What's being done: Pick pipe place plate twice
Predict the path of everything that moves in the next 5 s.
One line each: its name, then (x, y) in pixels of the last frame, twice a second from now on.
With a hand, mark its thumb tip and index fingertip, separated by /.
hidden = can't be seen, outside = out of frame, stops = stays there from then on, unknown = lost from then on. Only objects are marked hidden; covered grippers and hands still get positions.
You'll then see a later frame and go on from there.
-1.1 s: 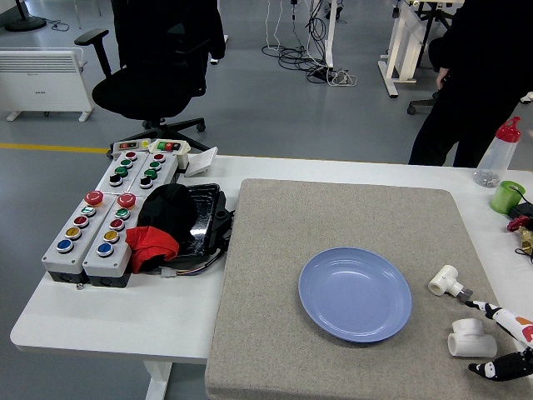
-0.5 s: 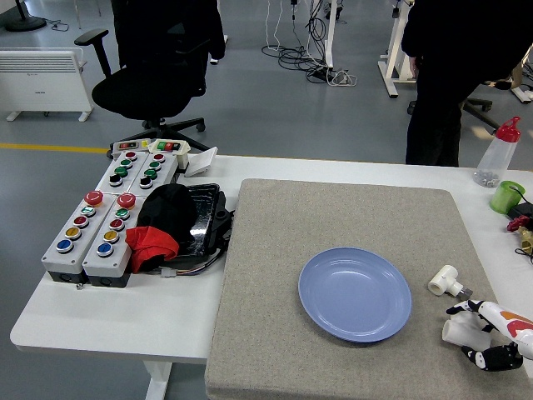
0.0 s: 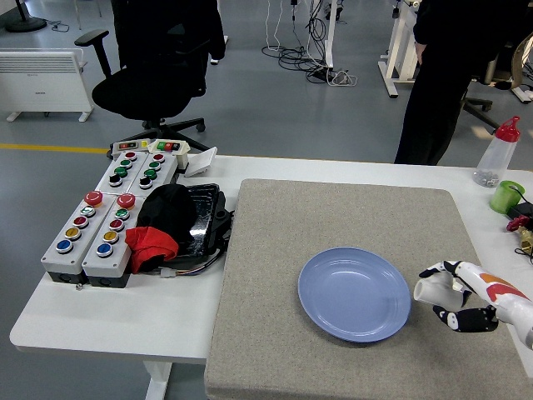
white T-shaped pipe fitting: (438, 288) (359, 286) (370, 300) stops
white pipe valve with metal stem: (449, 283) (449, 283) (449, 283) (449, 283) (449, 283) (448, 281) (422, 263) (341, 263) (325, 281) (330, 285) (330, 285)
black and white robot hand: (434, 308)/(420, 275) (356, 302)/(340, 273) (369, 308)/(356, 253) (406, 281)/(406, 223) (431, 292)/(436, 243) (433, 290)/(432, 257) (408, 274)/(404, 243) (329, 278)/(319, 245) (313, 295)/(303, 264) (314, 289)/(310, 235) (340, 216)/(351, 162)

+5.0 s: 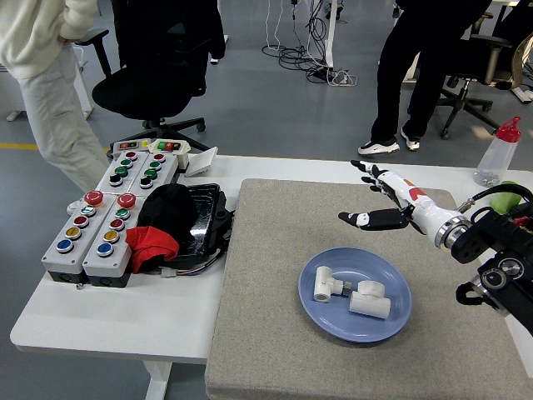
black and white robot hand: (340, 216)/(351, 162) (479, 156)/(502, 136) outside outside outside outside outside outside outside outside outside

